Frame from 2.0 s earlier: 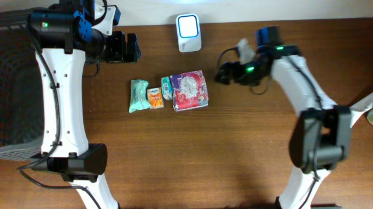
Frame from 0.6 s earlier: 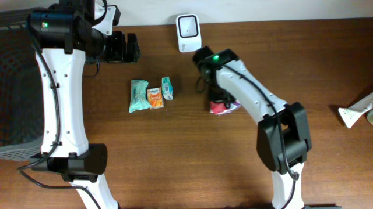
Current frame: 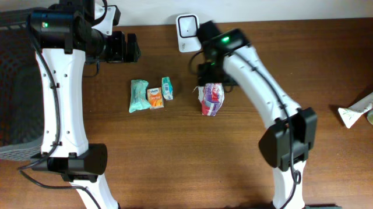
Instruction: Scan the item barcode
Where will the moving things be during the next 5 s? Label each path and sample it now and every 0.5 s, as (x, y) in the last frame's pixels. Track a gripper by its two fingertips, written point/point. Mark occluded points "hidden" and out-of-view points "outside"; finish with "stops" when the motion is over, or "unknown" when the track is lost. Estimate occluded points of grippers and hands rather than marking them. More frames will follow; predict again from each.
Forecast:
purple and red packet: (212, 99) (197, 94) (186, 93) (190, 94) (211, 99) (211, 99) (211, 98) (216, 92) (231, 93) stops
robot's right gripper: (203, 84)/(232, 84) (184, 101)/(203, 101) (203, 89)/(227, 92) (186, 105)/(198, 109) (227, 98)/(227, 98) (201, 97)/(225, 104) (209, 101)/(224, 110) (227, 83)/(230, 83) (221, 86)/(246, 82) (245, 91)/(261, 106) (241, 102)/(241, 102)

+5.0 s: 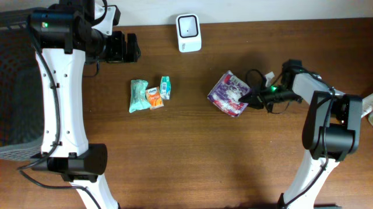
purple and red packet: (230, 93) (209, 72) (227, 78) (220, 89) (212, 94) (208, 80) (196, 25) (202, 28) (292, 69) (346, 93) (347, 93)
robot's right gripper: (241, 102)/(241, 102) (211, 64)/(211, 64) (237, 75)/(238, 75) (225, 95)/(245, 94) (220, 77)/(247, 81) (213, 98)/(218, 100) (201, 25)/(201, 25) (191, 38)/(191, 38) (325, 62)/(325, 62) (333, 81)/(349, 100) (223, 68)/(244, 75)

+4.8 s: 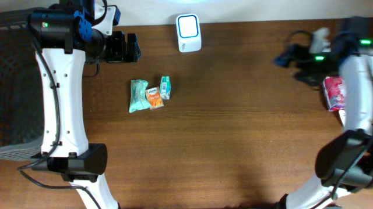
small teal tissue pack: (165, 88) (165, 88) (165, 88) (166, 89) (169, 92) (179, 96) (217, 104) (217, 104) (213, 72) (205, 8) (202, 16)
robot's right gripper: (279, 60)/(297, 74) (193, 73)/(217, 77) (183, 62)/(202, 66) (161, 83)/(173, 85) (158, 90)/(167, 91) (187, 100)/(187, 100) (208, 111)/(234, 111) (227, 98)/(241, 101) (219, 106)/(219, 106) (208, 5)/(208, 5) (194, 25)/(194, 25)

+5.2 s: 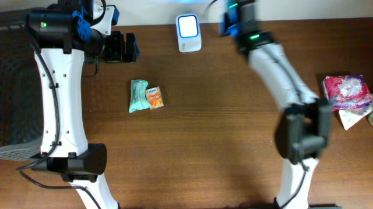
small teal tissue pack: (230, 16) hidden (359, 87) stops
small orange tissue pack: (154, 98) (154, 98) (154, 98) (154, 98) (164, 98) (182, 97) (199, 96) (205, 102) (199, 85) (199, 67) (200, 72)
robot's right gripper: (234, 14)/(234, 14) (353, 77)/(353, 77) (333, 62)/(355, 79) (190, 61)/(210, 65) (155, 92)/(168, 92) (157, 102)/(157, 102) (195, 86)/(195, 86) (224, 102)/(224, 102) (195, 96)/(195, 96) (206, 70)/(206, 70) (205, 76)/(205, 76)

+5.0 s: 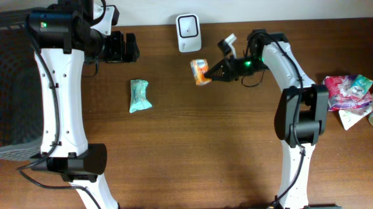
small orange tissue pack: (200, 72) hidden hidden (353, 77) (369, 105) hidden hidden hidden (371, 108) stops
robot's left gripper: (106, 56)/(138, 53) (106, 56)/(138, 53) (106, 56)/(138, 53) (106, 56)/(138, 53) (106, 56)/(138, 53) (106, 56)/(138, 54) (106, 56)/(138, 54) (106, 56)/(138, 54) (106, 55)/(138, 53) (115, 62)/(147, 60) (133, 84)/(149, 84)
robot's right gripper: (205, 76)/(205, 76) (209, 23)/(209, 23) (214, 24)/(215, 24) (357, 74)/(357, 74) (371, 92)/outside (334, 79)/(344, 86) (197, 57)/(217, 59) (223, 72)/(246, 77) (261, 69)/(284, 79) stops

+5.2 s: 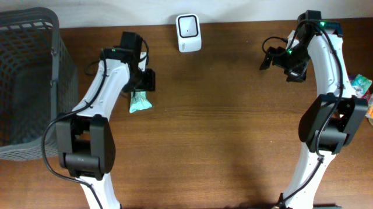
mint green pouch: (139, 96) (153, 94) (167, 92) (195, 108) (202, 116) stops
robot's left gripper: (136, 88)/(152, 87) (134, 95)/(151, 96) (150, 103)/(153, 104) (196, 102)/(202, 101) (188, 102)/(204, 104) (199, 104)/(217, 116) (192, 112)/(203, 121) (200, 107)/(207, 111) (190, 90)/(198, 92) (187, 89)/(197, 91) (185, 90)/(202, 93)

